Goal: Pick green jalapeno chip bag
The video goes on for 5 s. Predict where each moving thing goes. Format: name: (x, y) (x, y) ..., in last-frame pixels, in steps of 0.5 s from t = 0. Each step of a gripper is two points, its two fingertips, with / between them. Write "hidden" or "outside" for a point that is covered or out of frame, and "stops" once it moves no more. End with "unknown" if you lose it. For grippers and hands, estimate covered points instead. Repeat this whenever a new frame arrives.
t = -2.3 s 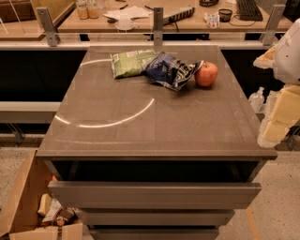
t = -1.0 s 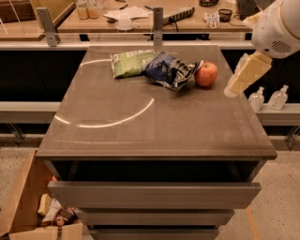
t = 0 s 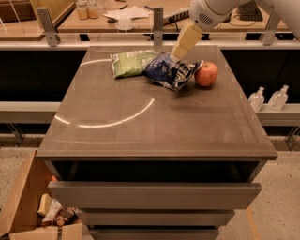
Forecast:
robot gripper with yellow fingers: (173, 60)/(176, 51) (171, 60)/(174, 51) (163, 57)/(167, 49) (150, 55)/(155, 47) (141, 60)/(145, 50) (134, 68)/(137, 56) (130, 74)/(134, 59) (129, 76)/(132, 62) (129, 74)/(131, 65) stops

